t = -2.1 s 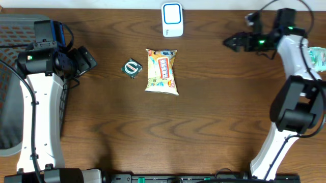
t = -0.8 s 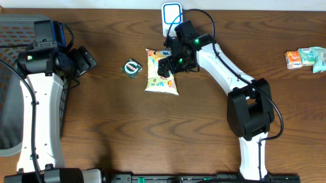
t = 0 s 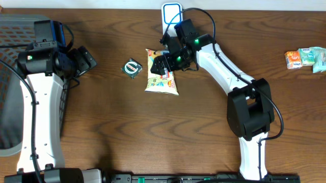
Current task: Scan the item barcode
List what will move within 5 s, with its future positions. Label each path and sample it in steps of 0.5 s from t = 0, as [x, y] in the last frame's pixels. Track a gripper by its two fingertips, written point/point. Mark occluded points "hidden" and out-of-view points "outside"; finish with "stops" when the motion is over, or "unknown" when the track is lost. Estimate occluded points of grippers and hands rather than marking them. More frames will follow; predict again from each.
yellow snack bag: [161, 72] [161, 72] [161, 72] [164, 72] [169, 72] [177, 73] [184, 74] [185, 74] [185, 73] [187, 72] [191, 72]
robot's right gripper: [152, 70]/[169, 66] [158, 63]/[178, 63] [164, 68]/[178, 69] [167, 70]/[167, 70] [182, 56]/[182, 56] [163, 66]/[184, 60] [163, 72]/[182, 64] [166, 72]/[183, 65] [171, 68]/[177, 66] [177, 68]/[178, 68] [177, 60]/[177, 60]

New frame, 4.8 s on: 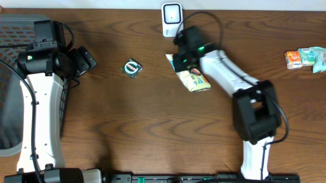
yellow snack bag: [191, 71] [193, 73] [195, 75] [197, 77] [197, 77] [191, 76] [179, 52] [178, 26] [177, 21] [175, 21] [184, 38]
robot's right gripper: [176, 64]/[177, 64] [176, 60]/[176, 60] [184, 65]/[187, 67] [206, 55]/[219, 62] [198, 71]/[215, 74] [196, 77]/[196, 77] [185, 56]/[185, 56] [187, 25]/[187, 25] [180, 25]/[180, 25] [181, 25]/[181, 25] [188, 42]/[188, 42]

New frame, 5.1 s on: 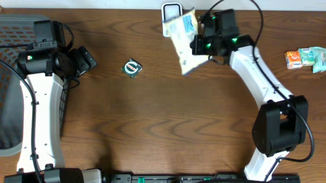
yellow snack bag: [187, 42] [211, 55] [200, 67] [194, 75] [193, 75] [192, 72] [186, 52] [178, 9] [173, 8] [181, 8] [250, 18]
robot's right gripper: [193, 46]/[193, 46] [212, 59]/[212, 59] [198, 73]/[209, 70] [169, 73]/[191, 63] [188, 62]/[209, 58] [190, 75]/[193, 75] [183, 45]/[183, 45] [181, 0]/[181, 0] [177, 2]/[178, 1] [188, 1]/[189, 1] [270, 16]/[272, 16]

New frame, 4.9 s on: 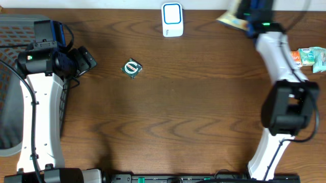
yellow snack bag: [239, 11] [291, 45] stops
small dark green box: [131, 68] [131, 68] [131, 68] [131, 68] [131, 68] hidden [131, 68] [135, 68] [142, 67] [149, 68] [157, 69]
robot's right gripper: [253, 5]/[254, 5] [283, 28]/[305, 39] [226, 29]/[243, 35] [152, 50]/[171, 45] [127, 68]/[148, 62] [120, 70]/[140, 61] [125, 71]/[141, 58] [130, 76]/[140, 67] [154, 75]/[163, 67] [177, 64]/[192, 59] [149, 64]/[170, 71]

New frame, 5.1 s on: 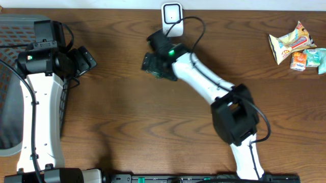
small dark green box: [156, 69] hidden hidden hidden [177, 73] [177, 73] [182, 72] [191, 66] stops
robot's right gripper: [146, 66]/[168, 74] [146, 63]/[166, 73] [153, 67]/[167, 72] [169, 70]/[185, 69] [170, 70]/[190, 71] [168, 77]/[187, 77] [175, 77]/[190, 72] [190, 73]/[206, 66] [183, 67]/[202, 65] [186, 62]/[205, 74] [185, 59]/[202, 72]

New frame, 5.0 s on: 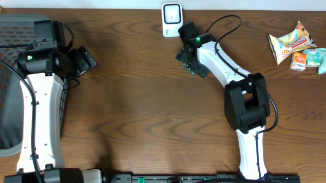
small dark green box: [192, 66] [192, 66] [195, 66] [196, 67] [196, 68] [196, 68] [196, 69] [195, 68] [184, 65] [179, 56] [178, 52]
robot's right gripper: [185, 59]/[202, 72] [186, 64]/[200, 73] [189, 66]/[202, 67] [188, 72]/[205, 59] [188, 67]/[210, 61] [189, 75]/[208, 68] [190, 74]/[202, 69] [190, 75]/[201, 70] [183, 72]/[193, 69] [178, 59]/[181, 58] [178, 57]/[179, 57]

